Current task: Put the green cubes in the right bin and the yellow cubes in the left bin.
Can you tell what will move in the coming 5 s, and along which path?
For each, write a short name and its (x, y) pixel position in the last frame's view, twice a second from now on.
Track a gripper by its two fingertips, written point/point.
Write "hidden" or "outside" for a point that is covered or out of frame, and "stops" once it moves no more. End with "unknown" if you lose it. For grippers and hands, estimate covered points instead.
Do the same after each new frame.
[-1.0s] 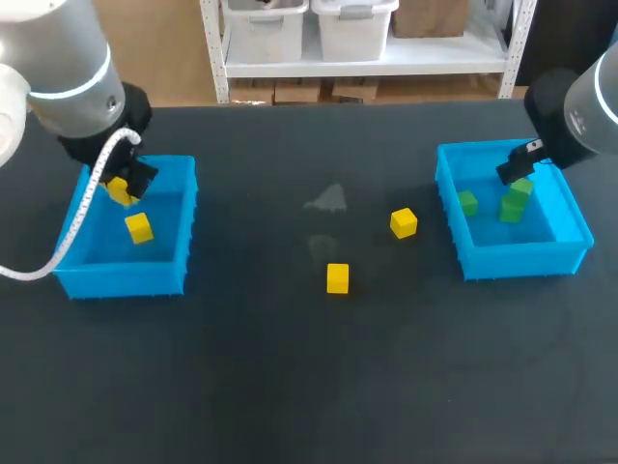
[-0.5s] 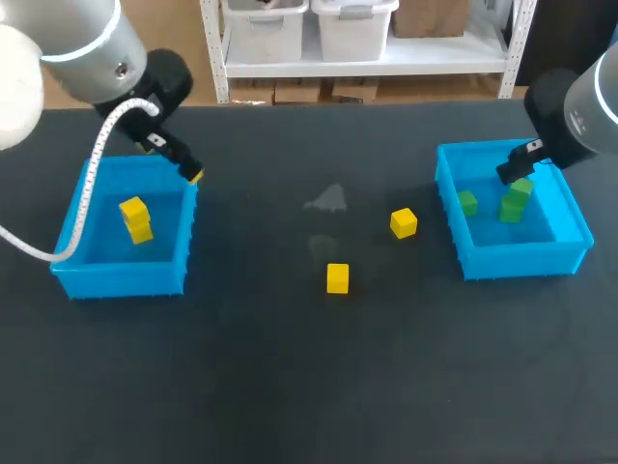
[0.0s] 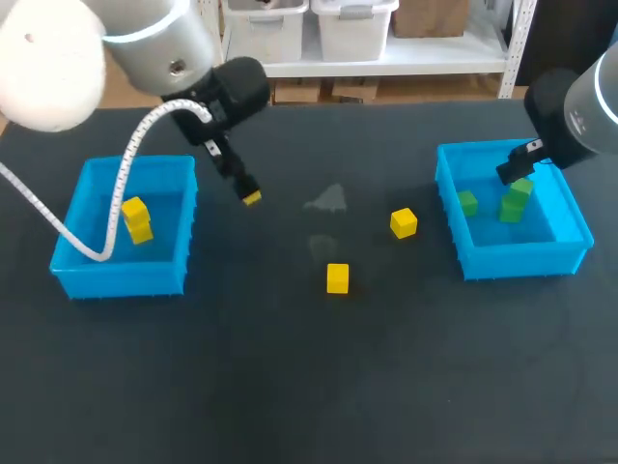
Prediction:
yellow cube: (338, 278) (338, 278) (338, 278) (338, 278) (338, 278) (331, 271) (284, 216) (226, 218) (169, 237) (134, 248) (134, 248)
robot's left gripper: (225, 156)/(250, 197) (275, 196)/(293, 240) (310, 233)/(324, 278) (328, 243)/(343, 288) (325, 255)/(340, 299) (327, 270)/(333, 285) (284, 213)/(295, 227) (189, 175)/(205, 186) (115, 206)/(134, 214) (130, 182)/(176, 207) (228, 146)/(258, 186)

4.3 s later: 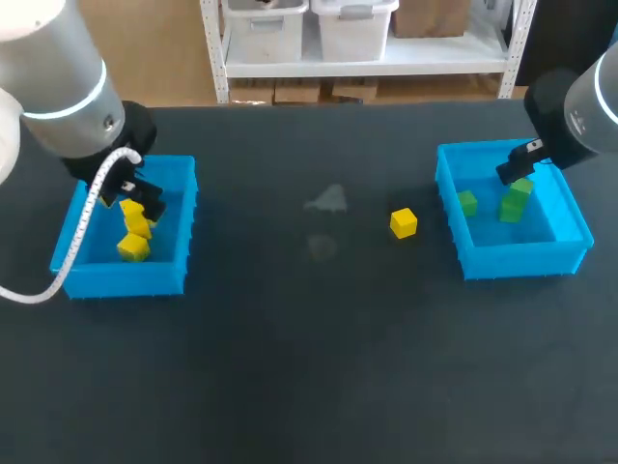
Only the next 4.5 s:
yellow cube: (404, 223) (404, 223) (404, 223) (404, 223) (404, 223) (404, 223) (404, 223) (392, 209) (347, 174) (267, 159)
robot's left gripper: (111, 203)/(150, 220) (185, 151)/(222, 187) (278, 159)/(304, 201) (333, 177)/(359, 217) (378, 191)/(404, 229) (388, 193)/(413, 230) (389, 206)/(412, 238) (387, 209)/(397, 221) (345, 170)/(357, 182) (261, 156)/(276, 165)

